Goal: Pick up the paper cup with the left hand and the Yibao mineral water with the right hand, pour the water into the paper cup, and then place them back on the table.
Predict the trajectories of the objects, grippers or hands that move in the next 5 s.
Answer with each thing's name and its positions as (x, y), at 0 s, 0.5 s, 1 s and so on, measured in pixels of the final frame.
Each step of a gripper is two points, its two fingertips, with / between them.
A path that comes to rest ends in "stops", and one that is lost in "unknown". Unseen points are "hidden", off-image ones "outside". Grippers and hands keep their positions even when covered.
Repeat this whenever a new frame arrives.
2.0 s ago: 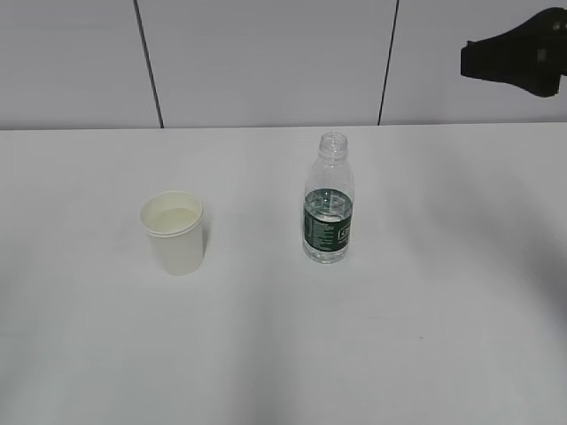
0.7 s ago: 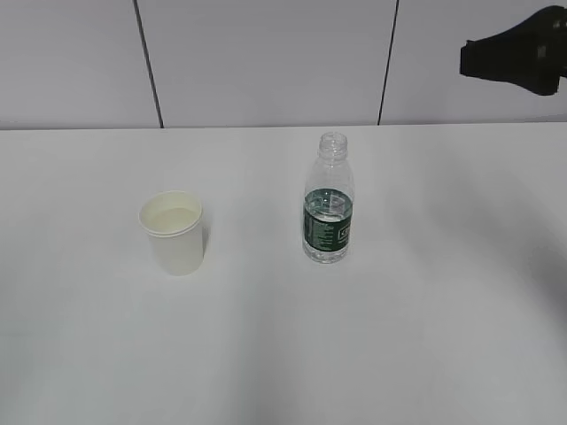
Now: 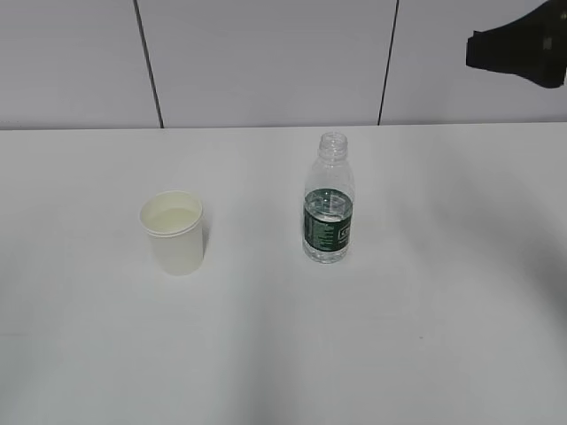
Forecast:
robot's right gripper: (472, 58)/(512, 53) (467, 54)/(507, 48) (477, 19)/(518, 14) outside outside outside outside outside stops

